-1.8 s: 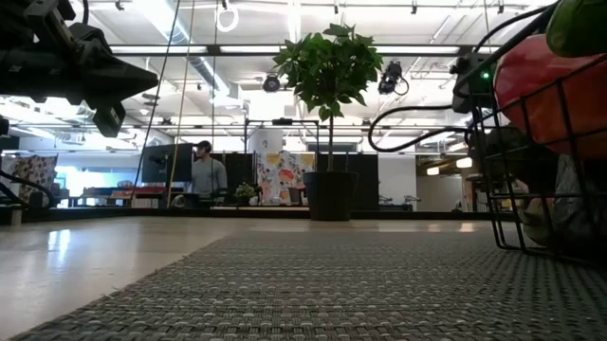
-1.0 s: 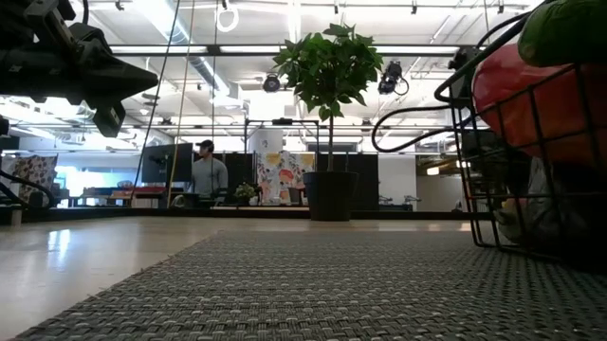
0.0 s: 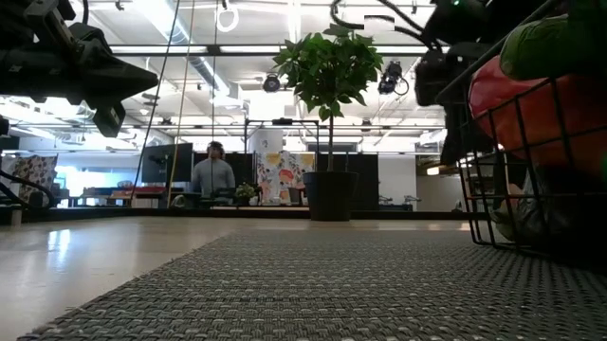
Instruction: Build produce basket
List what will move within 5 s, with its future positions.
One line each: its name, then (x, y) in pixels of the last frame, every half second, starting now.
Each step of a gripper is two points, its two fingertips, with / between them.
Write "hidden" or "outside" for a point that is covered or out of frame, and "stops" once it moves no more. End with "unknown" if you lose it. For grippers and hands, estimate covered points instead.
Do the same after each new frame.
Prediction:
red bell pepper: (541, 110) (547, 100) (547, 100) (528, 117) (529, 118) (530, 119) (530, 119) (532, 116) (531, 116) stops
green cucumber: (556, 47) (575, 31) (575, 31) (536, 63) (536, 64) (536, 65) (536, 65) (544, 52) (543, 53) (533, 66) (533, 66)
dark purple eggplant: (560, 205) (572, 203) (572, 203) (541, 207) (540, 207) (539, 207) (539, 207) (544, 207) (543, 207) (536, 207) (536, 207)
green bell pepper: (605, 169) hidden hidden (589, 176) (588, 176) (587, 176) (587, 176) (596, 174) (595, 174) (585, 176) (585, 176)
robot's right gripper: (453, 165)/(453, 166) (418, 218)/(418, 218) (414, 238)/(414, 238) (425, 243)/(425, 243) (422, 234)/(422, 234) (429, 176)/(429, 176) (490, 229)/(490, 229) (473, 239)/(473, 239) (480, 240)/(481, 240) (505, 232)/(505, 232) (520, 210)/(520, 210)

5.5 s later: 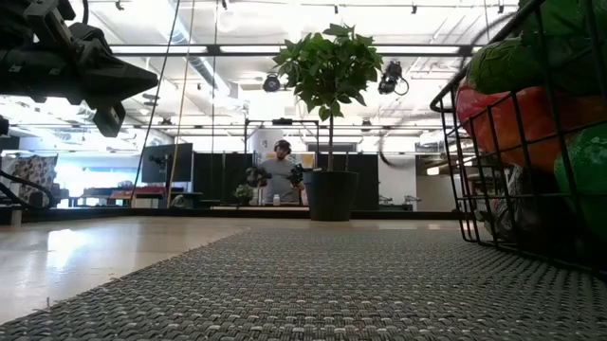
gray woven placemat: (348, 284) (348, 284) (348, 284) (340, 284) stops
green cucumber: (533, 66) (533, 66) (533, 66) (535, 51) (538, 40) stops
robot's right gripper: (587, 223)/(587, 223) outside outside outside outside outside (537, 161)/(538, 161) (395, 53)/(395, 54) (454, 55)/(454, 55) (487, 81)/(487, 81) (471, 87)/(471, 87)

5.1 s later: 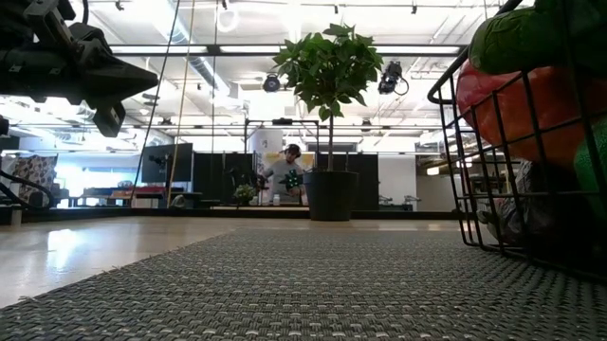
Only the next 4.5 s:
robot's right gripper: (471, 88)/(471, 89) (475, 104)/(475, 105) (474, 120)/(474, 120) stops

